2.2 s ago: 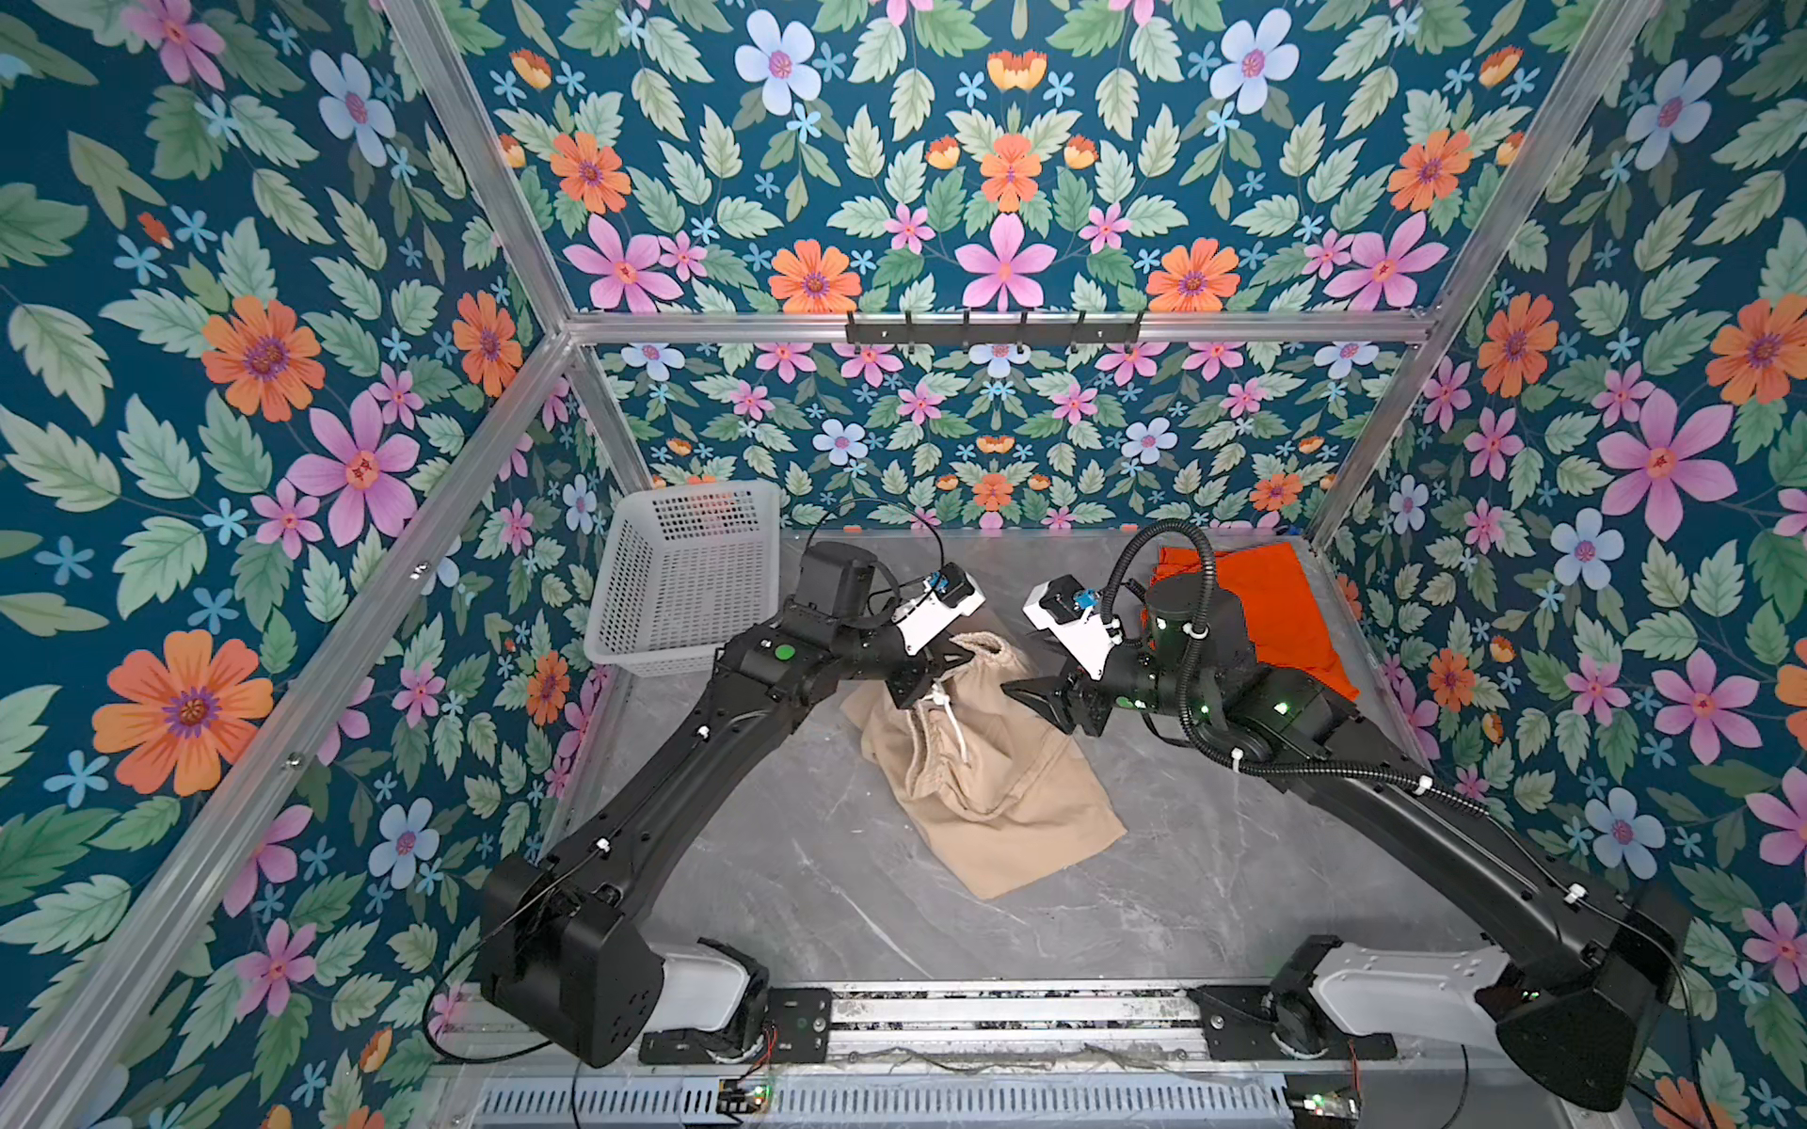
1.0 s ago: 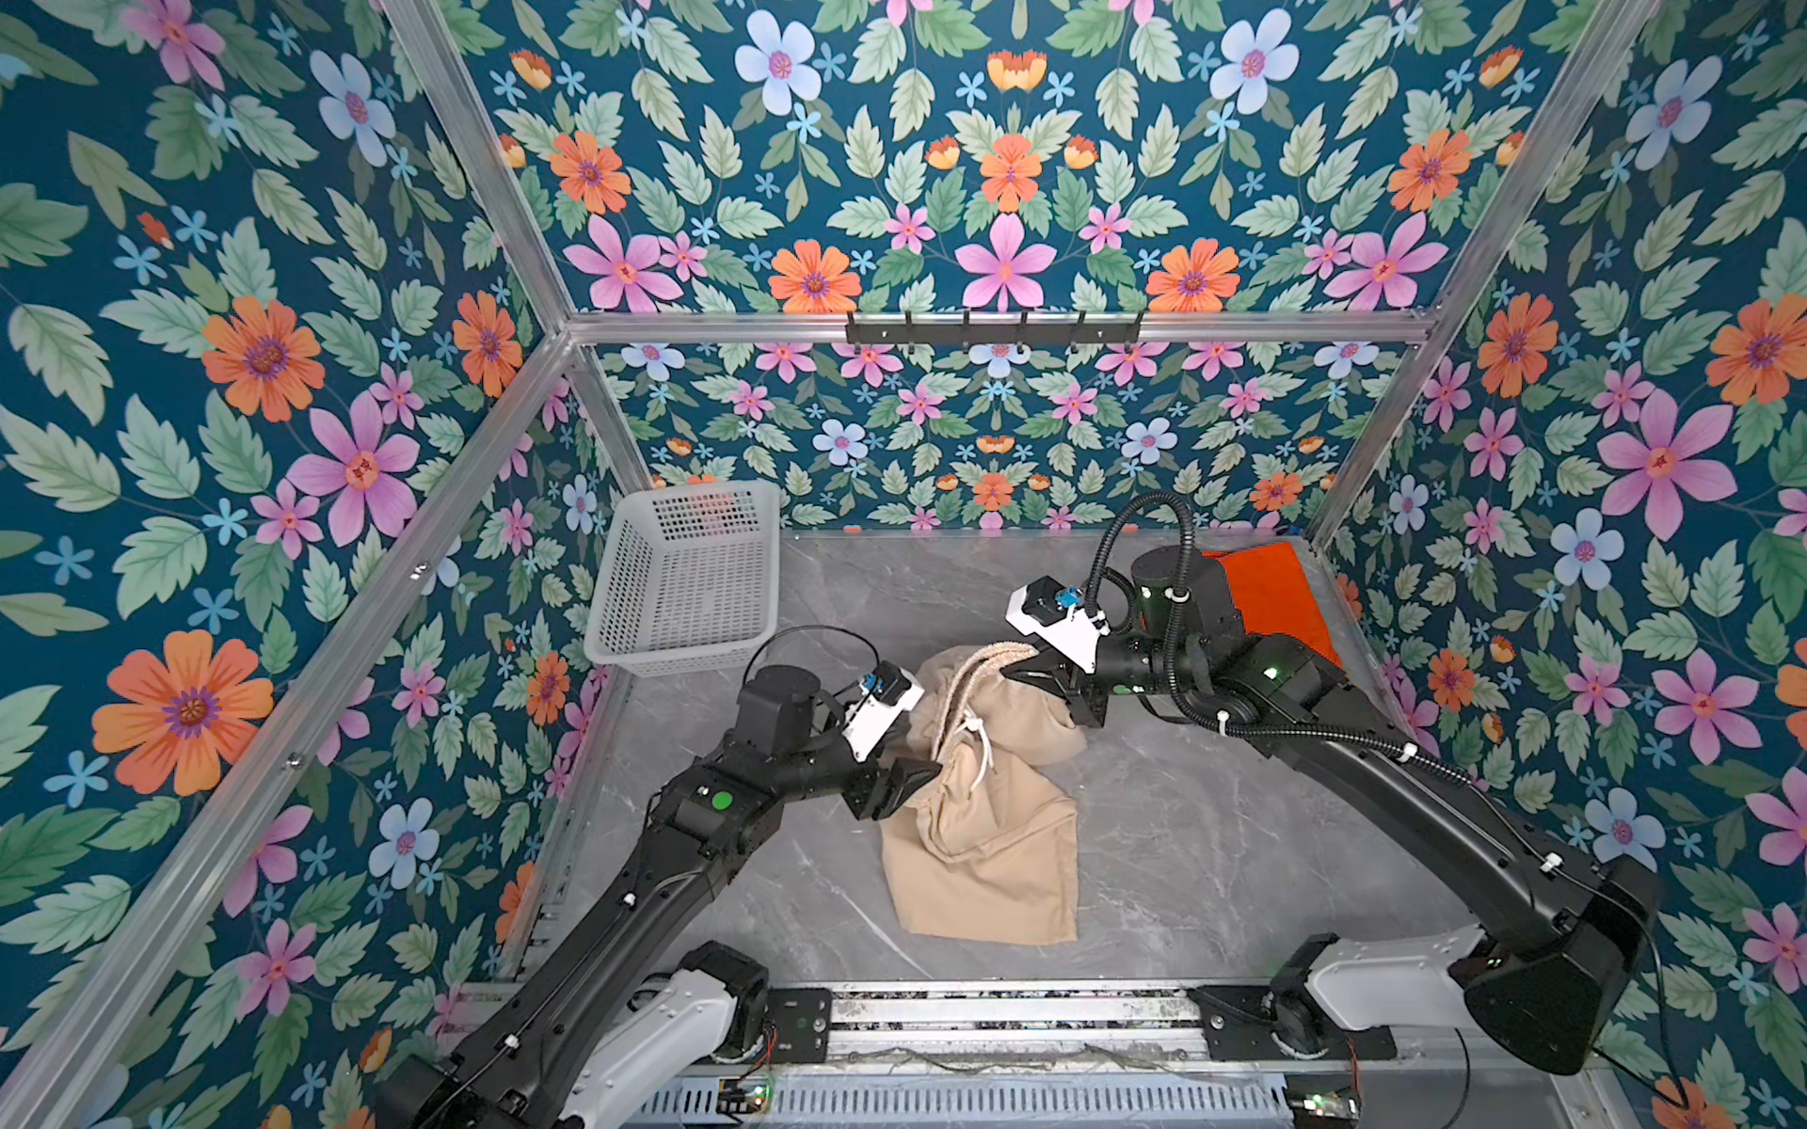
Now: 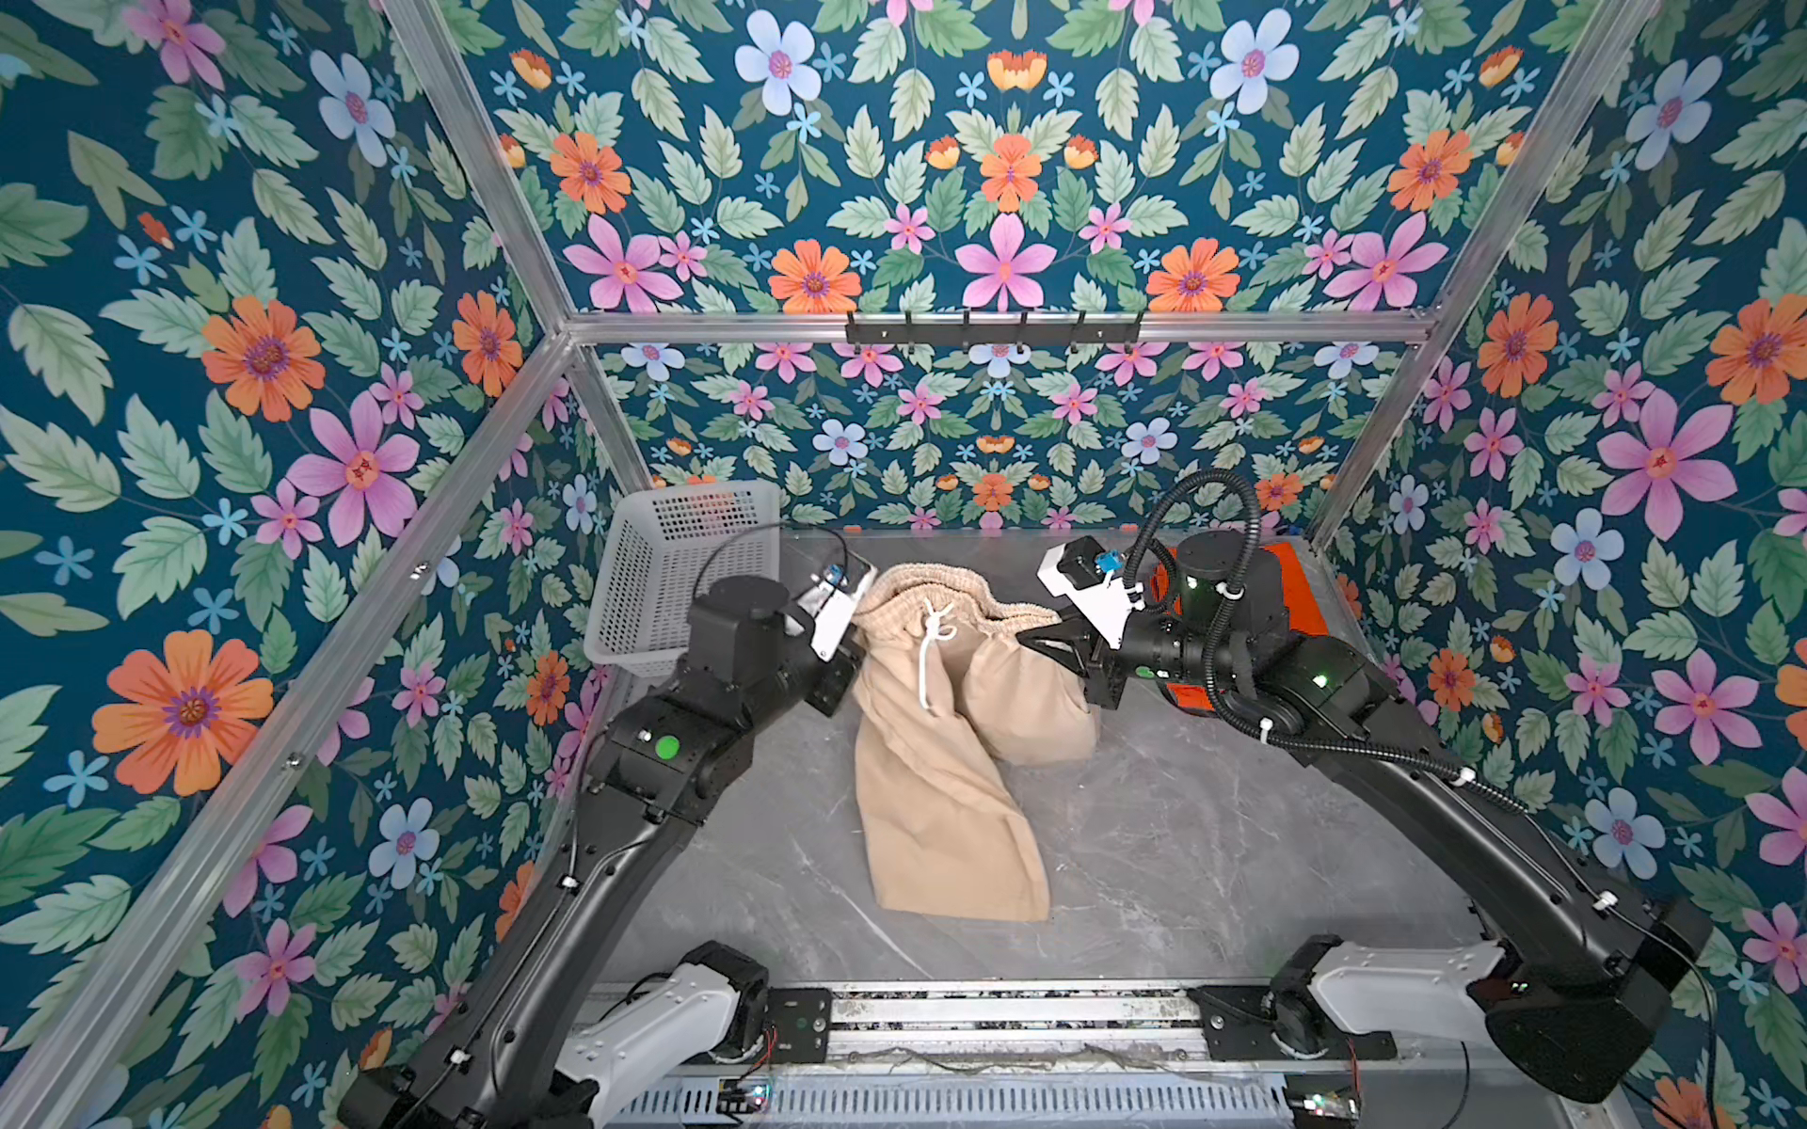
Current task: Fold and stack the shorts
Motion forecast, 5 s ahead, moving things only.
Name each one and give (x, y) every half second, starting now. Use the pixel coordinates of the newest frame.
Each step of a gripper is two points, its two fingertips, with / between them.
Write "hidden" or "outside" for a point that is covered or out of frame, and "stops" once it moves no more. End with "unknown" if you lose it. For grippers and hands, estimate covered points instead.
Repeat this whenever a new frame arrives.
beige drawstring shorts: (957, 739) (924, 651) (947, 646) (936, 632) (926, 675) (960, 742) (1033, 790) (1042, 787) (1042, 785) (977, 802) (986, 810)
robot's left gripper: (854, 621)/(856, 623) (758, 447)/(761, 450) (852, 423)/(855, 426) (741, 434)/(745, 437) (746, 403)/(749, 406) (953, 495)/(954, 498) (997, 516)/(1018, 543) (949, 621)/(977, 639) (925, 670)/(940, 672) (832, 711)/(848, 710) (882, 647)/(905, 652)
robot's right gripper: (1019, 633)/(1020, 629) (986, 633)/(987, 630) (1116, 615)/(1118, 614) (1102, 595)/(1104, 592) (1054, 584)/(1056, 581) (1143, 642)/(1145, 643) (1173, 713)/(1175, 714) (1156, 735)/(1158, 737) (1150, 735)/(1152, 737) (1107, 735)/(1109, 737) (1154, 824)/(1157, 827)

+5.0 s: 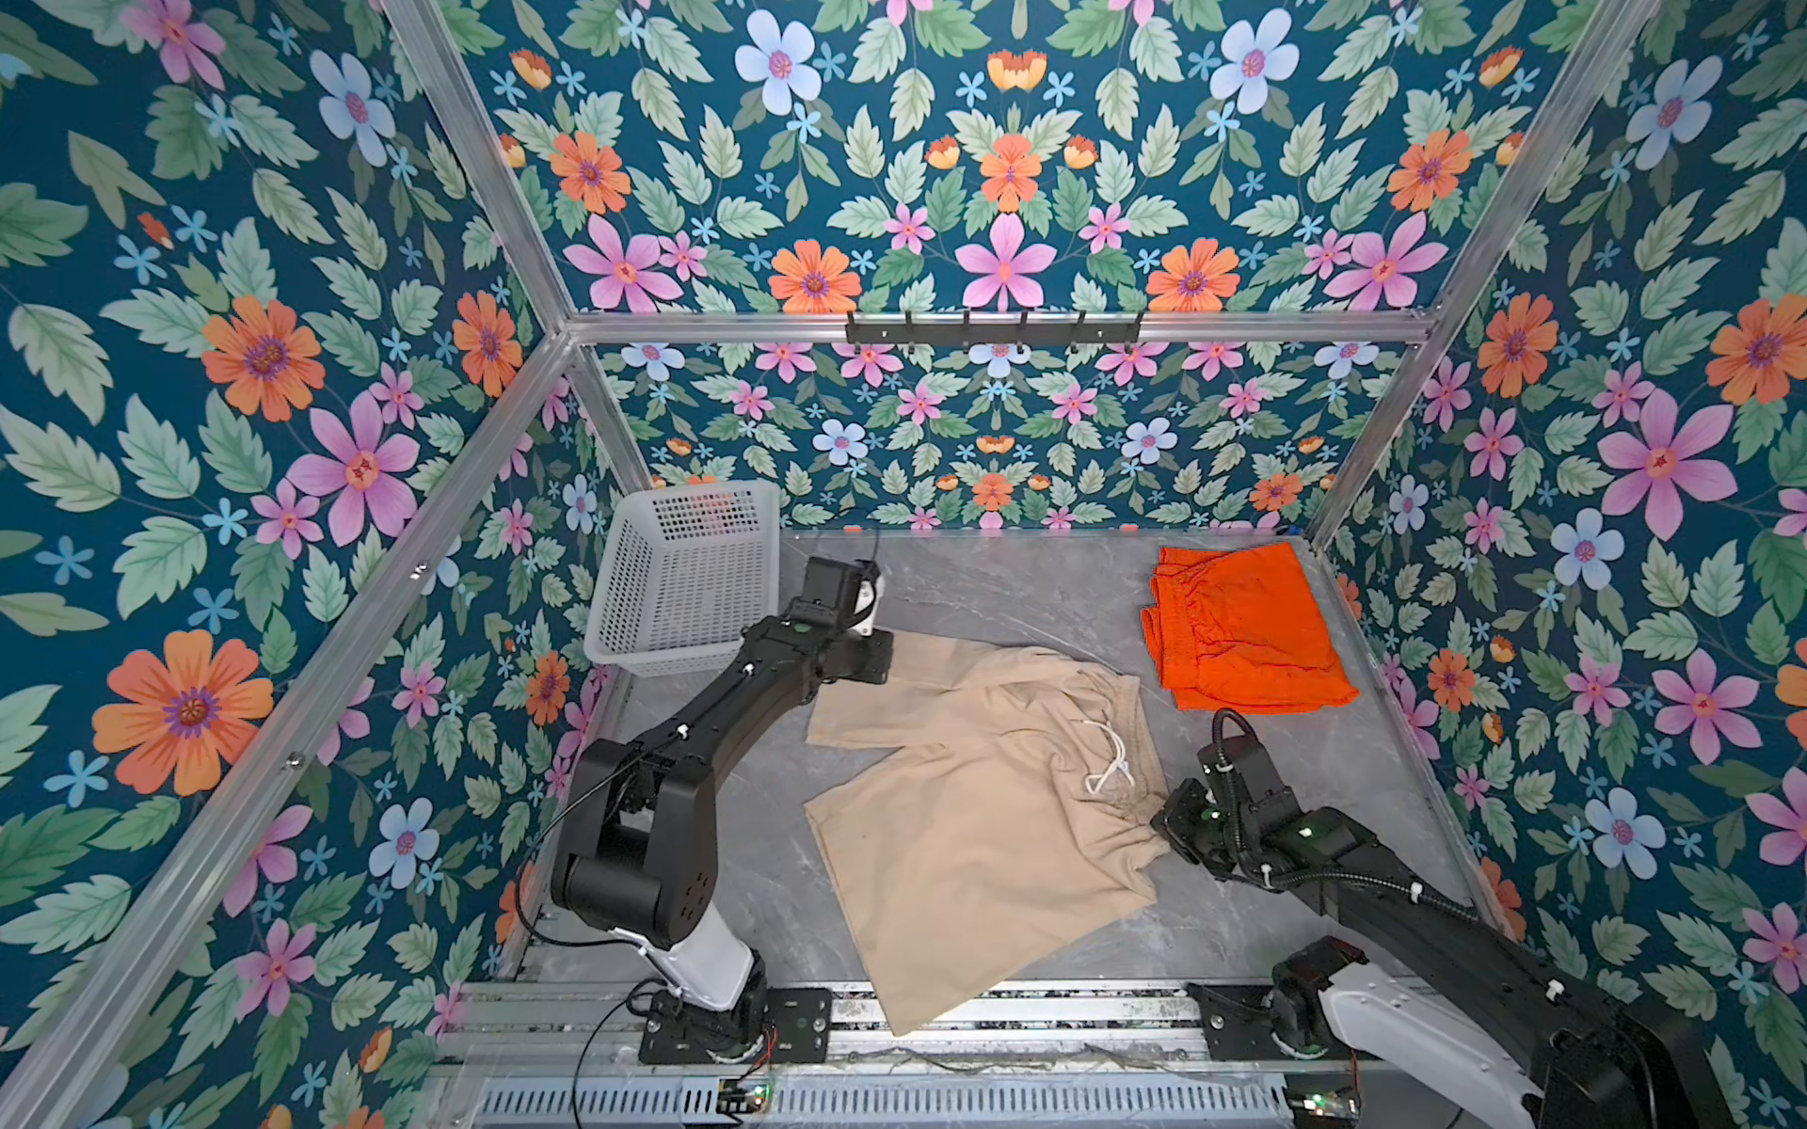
robot's left gripper: (867, 653)/(891, 657) (1027, 636)/(1048, 661) (1021, 653)/(1039, 675) (1017, 563)/(1035, 579) (961, 550)/(991, 571) (887, 676)/(918, 683) (870, 696)/(901, 701) (861, 626)/(892, 629) (885, 612)/(910, 615) (851, 557)/(882, 557) (846, 625)/(878, 623)
robot's right gripper: (1153, 823)/(1155, 825) (1164, 837)/(1166, 839) (1162, 835)/(1164, 837) (1165, 840)/(1167, 842) (1164, 755)/(1198, 779) (1097, 684)/(1126, 697) (1082, 664)/(1106, 675) (1078, 616)/(1104, 626) (1017, 681)/(1042, 688) (1019, 692)/(1044, 701) (1047, 698)/(1076, 707)

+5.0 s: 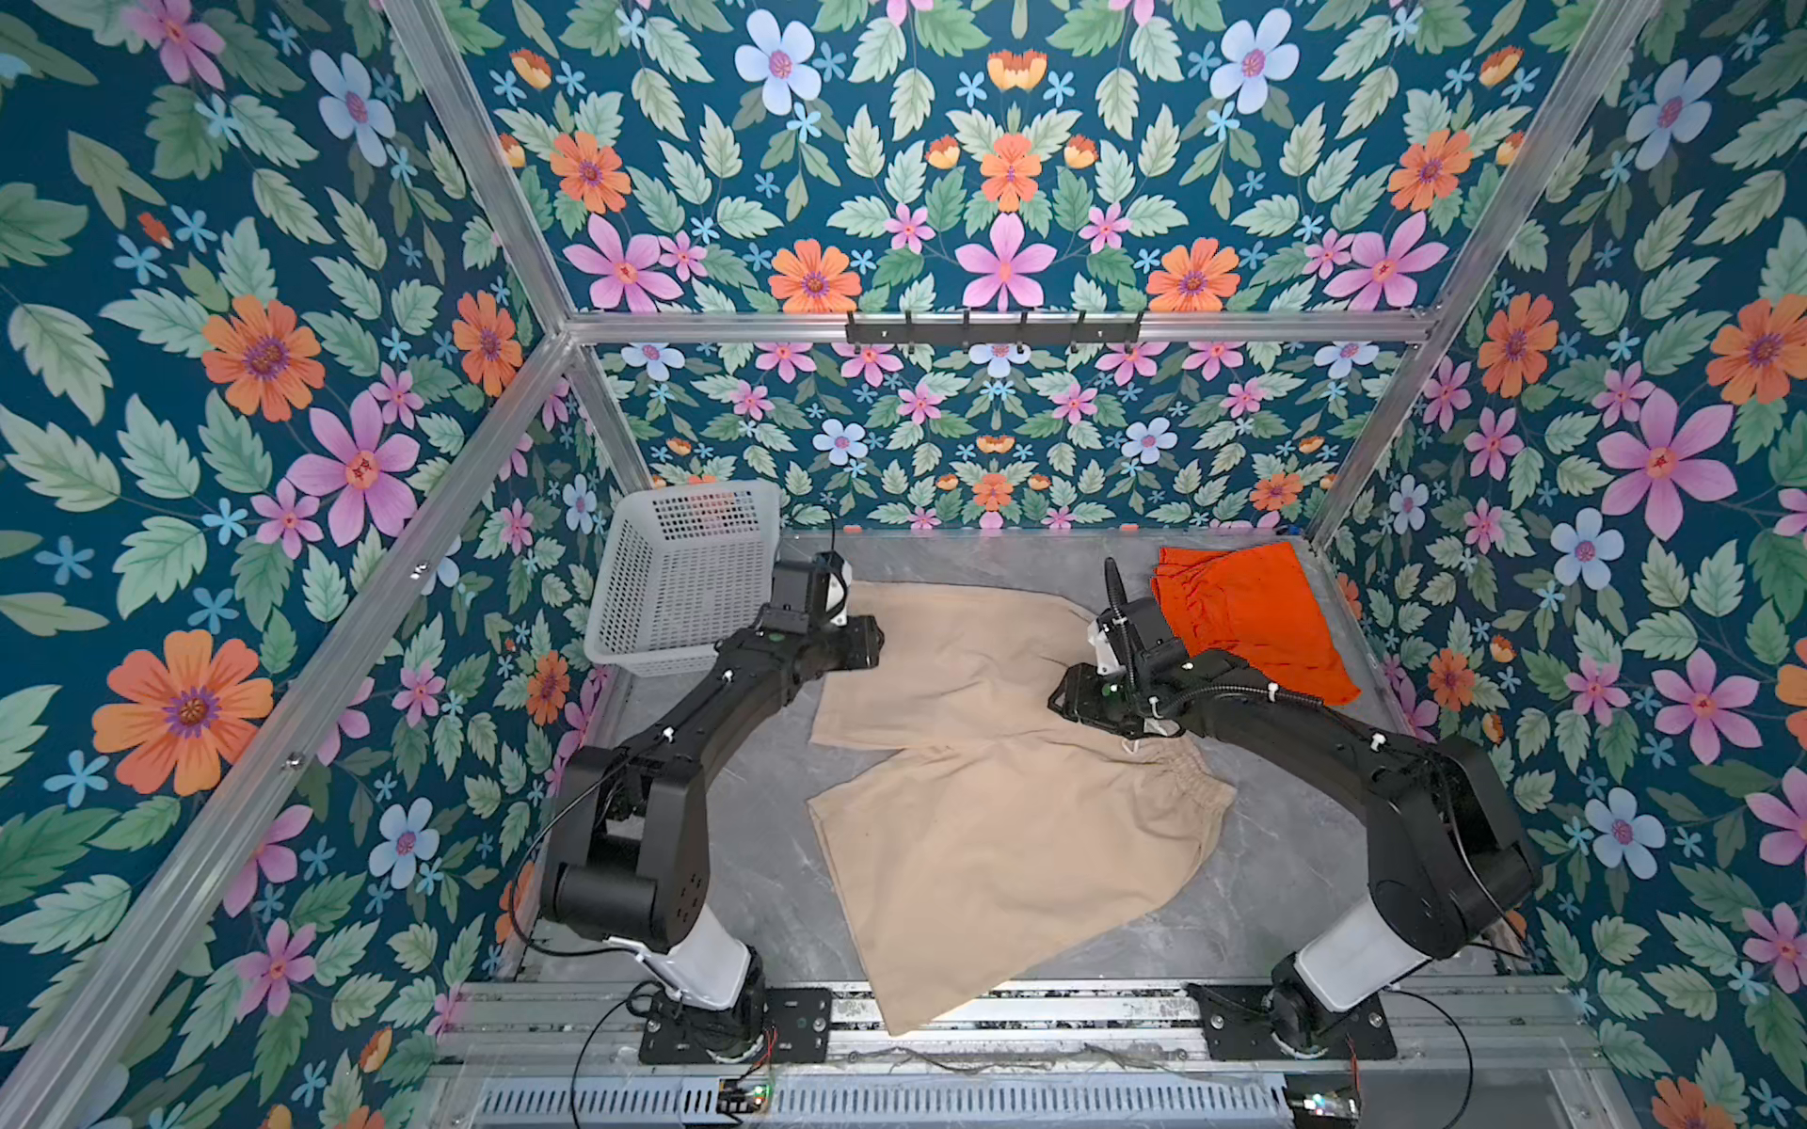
beige drawstring shorts: (999, 782) (999, 782) (968, 762) (968, 762) (969, 761) (980, 751) stops
robot's left gripper: (847, 642)/(879, 639) (842, 699)/(874, 693) (835, 640)/(866, 636) (851, 641)/(883, 640) (849, 744)/(879, 738) (854, 713)/(884, 708) (840, 701)/(873, 695) (828, 732)/(865, 720) (810, 803)/(841, 762) (799, 921)/(822, 878) (797, 945)/(817, 909)
robot's right gripper: (1051, 703)/(1079, 712) (1076, 777)/(1106, 788) (1037, 768)/(1066, 779) (1092, 749)/(1121, 764) (1139, 829)/(1162, 845) (1146, 821)/(1175, 845) (1167, 825)/(1199, 864) (1163, 834)/(1188, 860) (1182, 832)/(1187, 837) (1173, 822)/(1178, 827) (1168, 820)/(1174, 825)

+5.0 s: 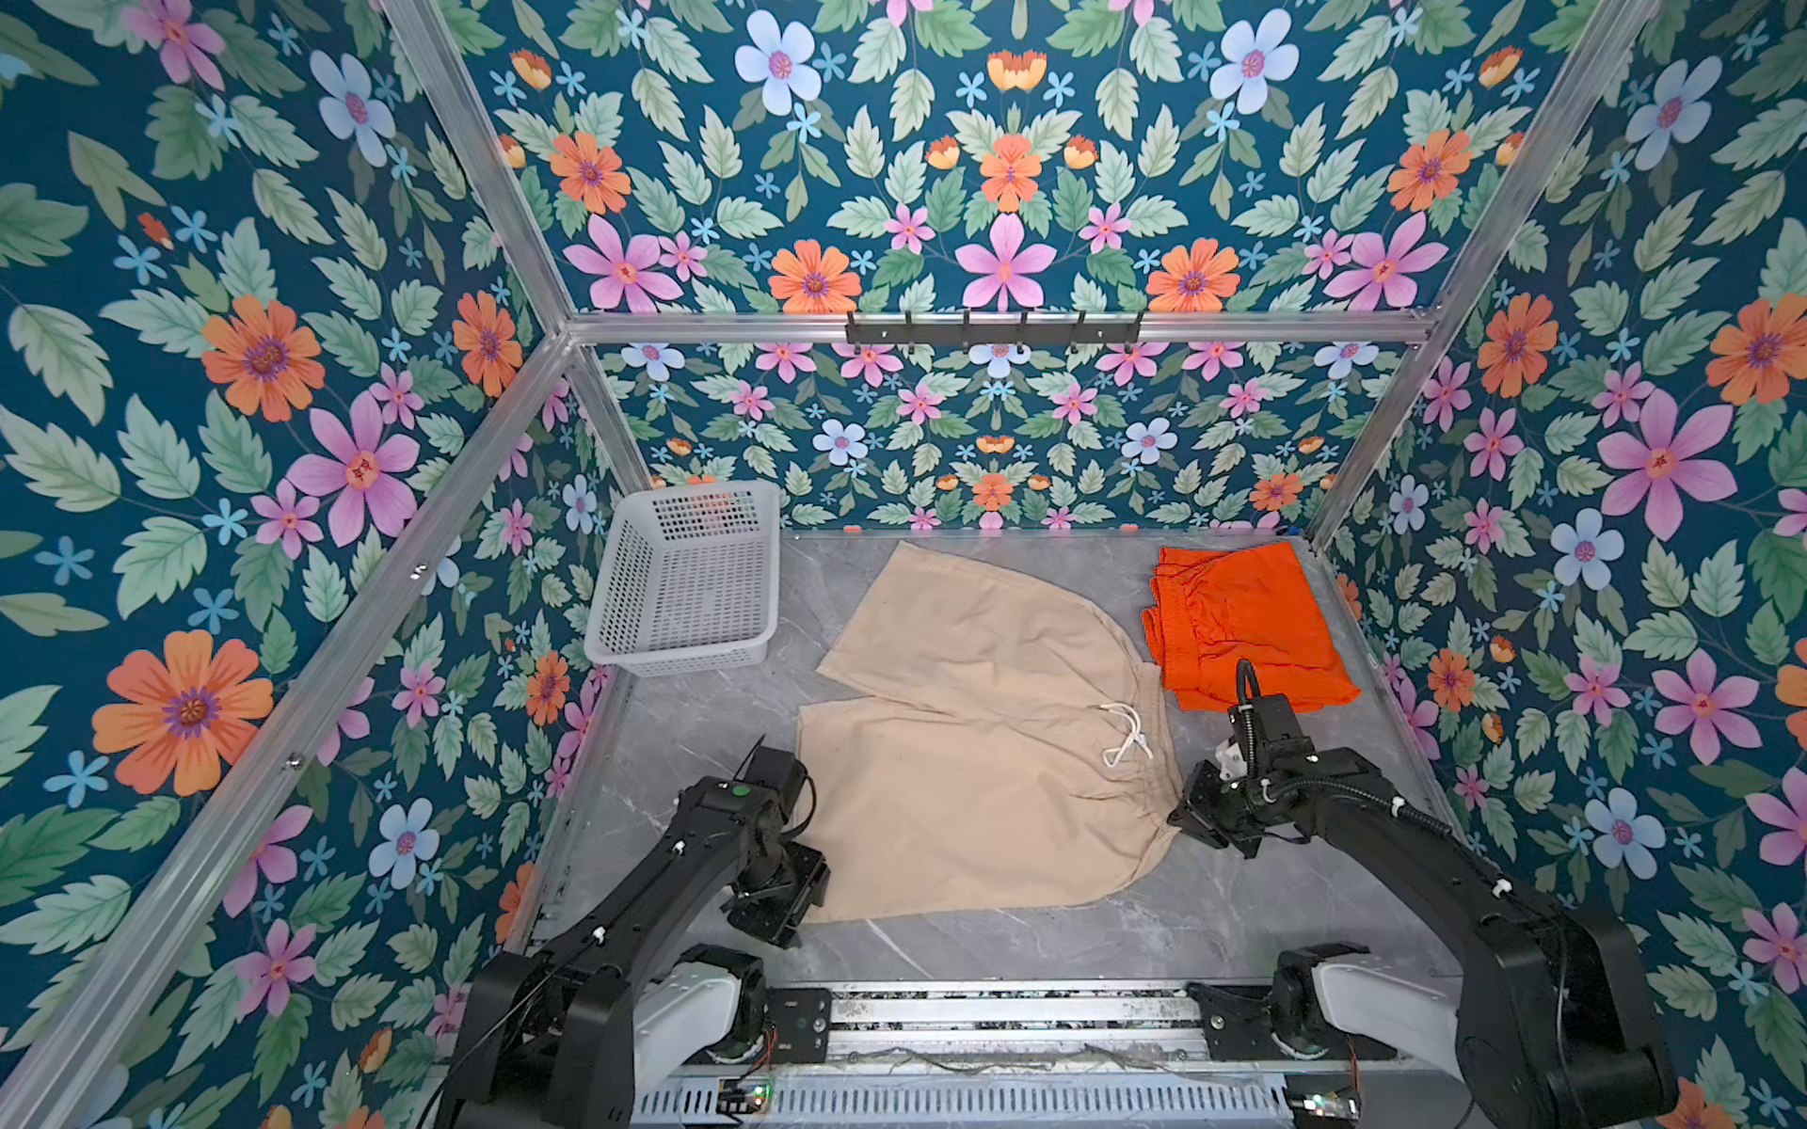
beige drawstring shorts: (985, 751) (985, 749) (982, 735) (982, 725) (980, 697) (977, 686) (978, 686) (982, 686) (988, 680) (997, 677) (1004, 670)
robot's left gripper: (797, 945)/(817, 909) (800, 931)/(811, 915) (785, 892)/(785, 892) (741, 804)/(742, 804) (746, 673)/(746, 672) (779, 589)/(780, 589) (815, 554)/(816, 554) (852, 537)/(852, 537) (878, 532)/(878, 532) (893, 536)/(893, 536) (903, 537)/(904, 537)
robot's right gripper: (1168, 820)/(1174, 825) (1175, 820)/(1180, 825) (1180, 816)/(1182, 818) (1179, 847)/(1181, 849) (1167, 792)/(1169, 794) (1158, 773)/(1160, 775) (1153, 769)/(1155, 771) (1154, 770)/(1156, 772) (1159, 771)/(1160, 774) (1157, 769)/(1158, 771) (1158, 749)/(1159, 752)

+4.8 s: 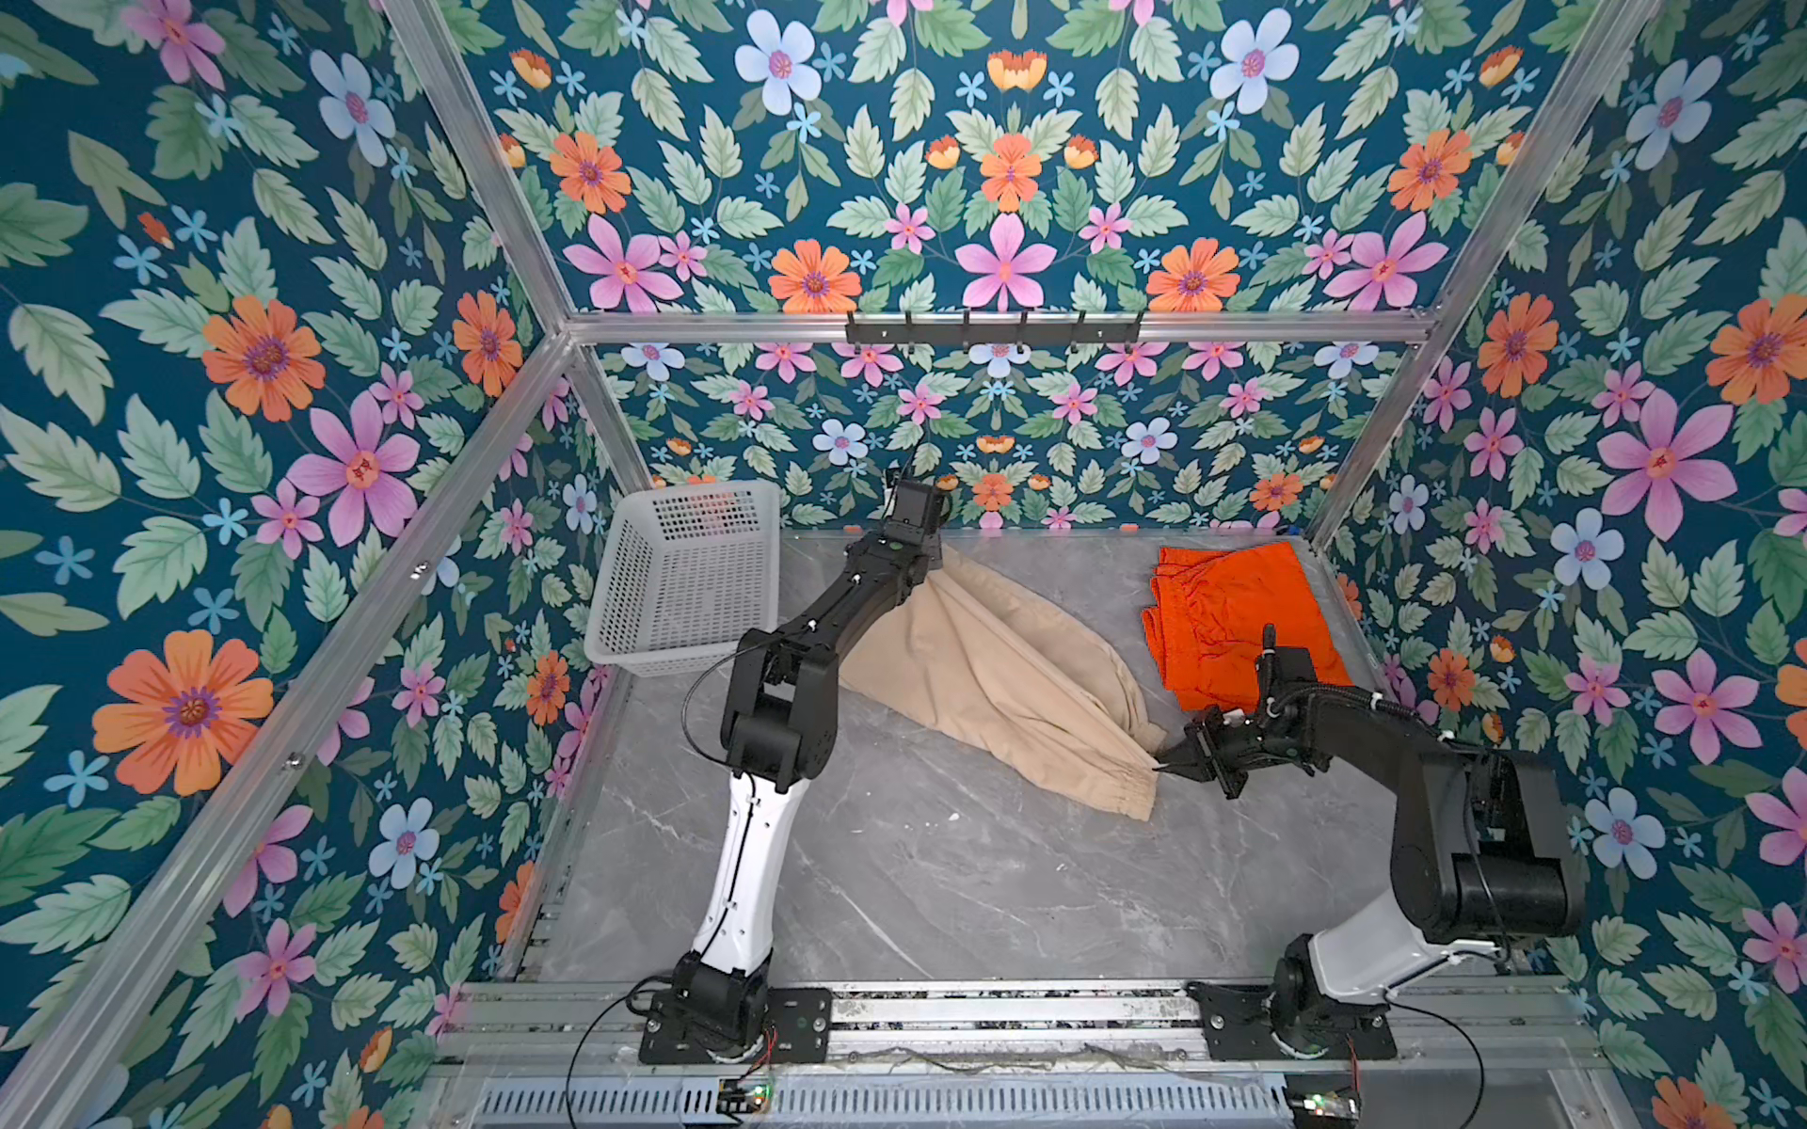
beige drawstring shorts: (999, 675) (1008, 666) (1013, 661) (1016, 658) (1019, 655) (1009, 686) (978, 737) (957, 761) stops
robot's left gripper: (898, 540)/(899, 540) (911, 515)/(911, 515) (935, 513)/(935, 512) (916, 505)/(950, 499) (906, 602)/(935, 595) (871, 681)/(901, 672) (820, 779)/(853, 762) (834, 652)/(867, 654) (878, 628)/(891, 648) (873, 644)/(878, 669) (883, 650)/(884, 662)
robot's right gripper: (1154, 763)/(1155, 766) (1159, 744)/(1160, 747) (1162, 742)/(1165, 751) (1208, 670)/(1225, 706) (1113, 715)/(1137, 740) (1117, 767)/(1143, 789) (1142, 798)/(1170, 823) (1170, 745)/(1200, 769) (1149, 764)/(1178, 792) (1155, 782)/(1164, 791) (1158, 778)/(1164, 783)

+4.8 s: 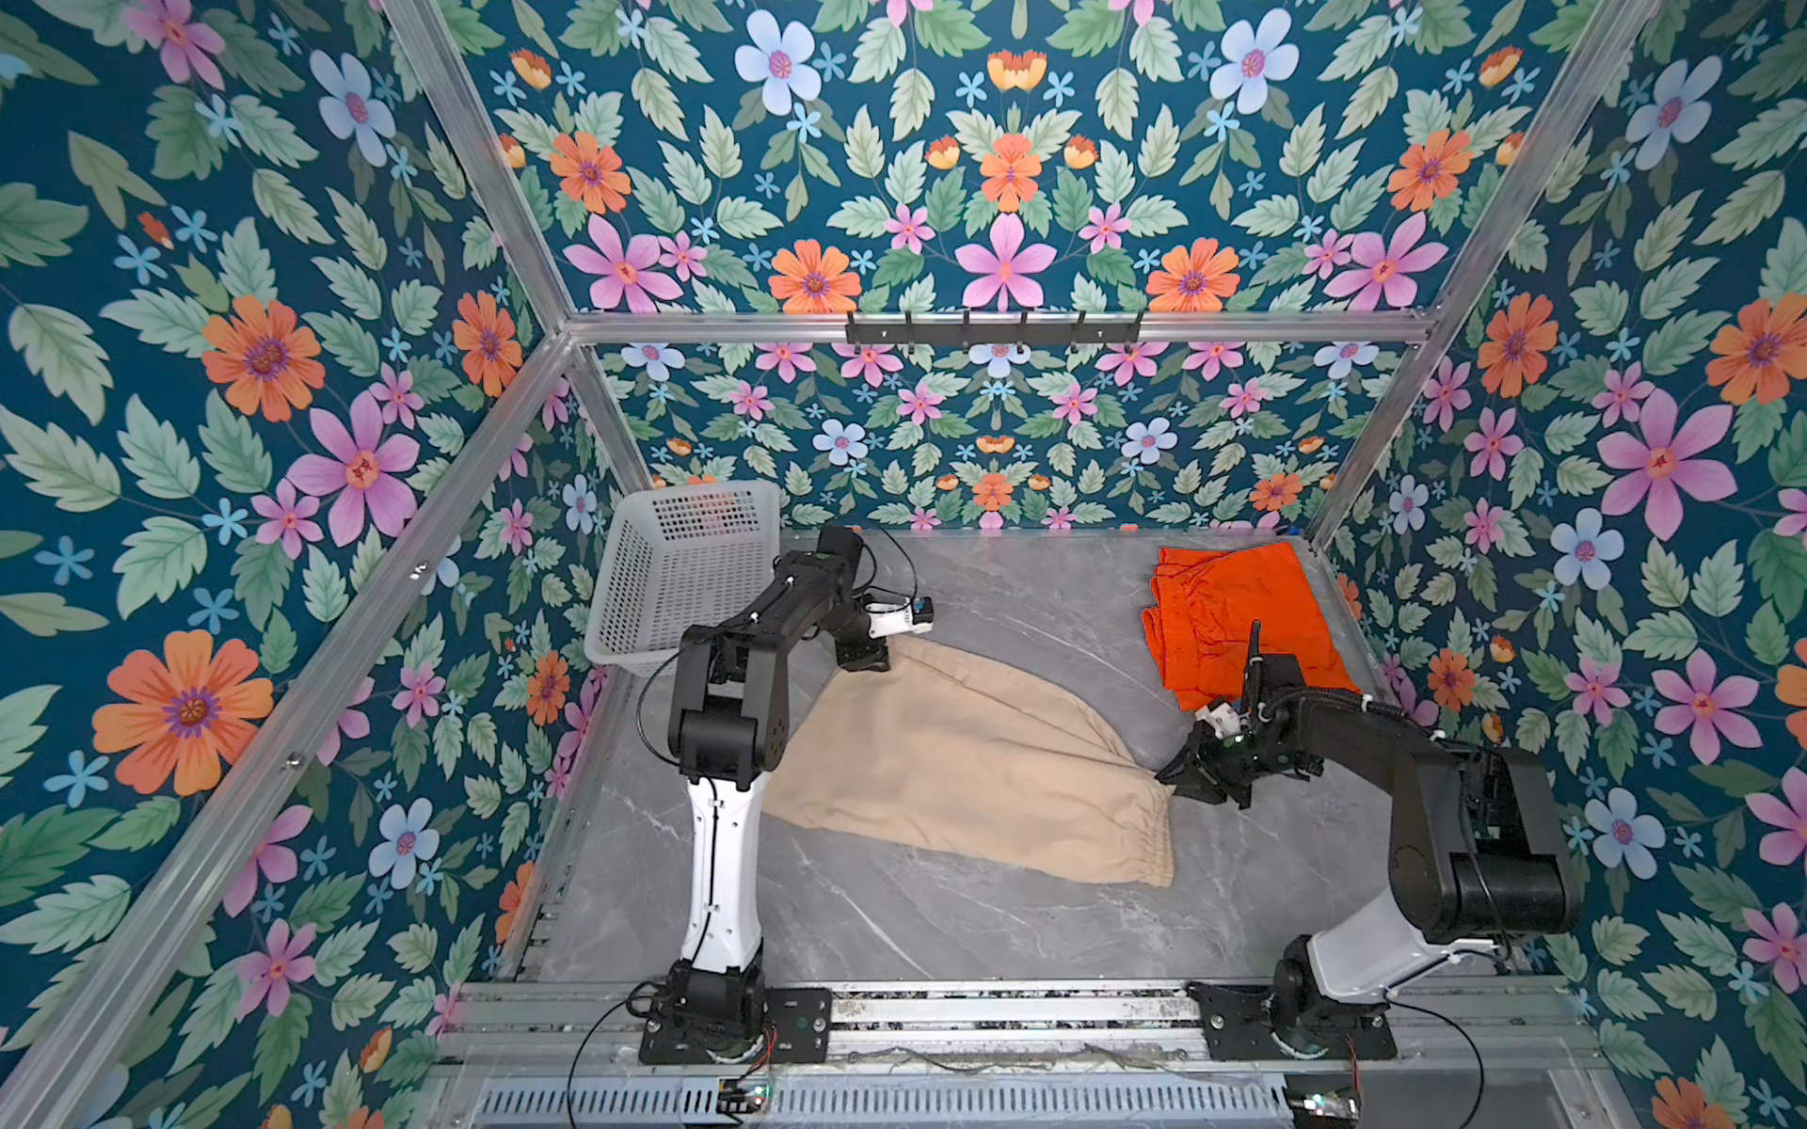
robot's left gripper: (882, 644)/(886, 668) (878, 647)/(878, 648) (863, 604)/(864, 605) (845, 609)/(850, 625) (877, 617)/(887, 646) (885, 639)/(893, 669) (887, 653)/(888, 657) (872, 668)/(873, 670) (850, 642)/(868, 666) (967, 654)/(984, 684) (1122, 758)/(1128, 805)
robot's right gripper: (1157, 780)/(1164, 788) (1164, 764)/(1167, 767) (1172, 754)/(1175, 756) (1176, 756)/(1179, 758) (1173, 757)/(1175, 760) (1173, 758)/(1175, 761) (1172, 758)/(1175, 761) (1177, 764)/(1179, 766) (1173, 709)/(1206, 732) (1137, 748)/(1159, 766) (1151, 721)/(1178, 745)

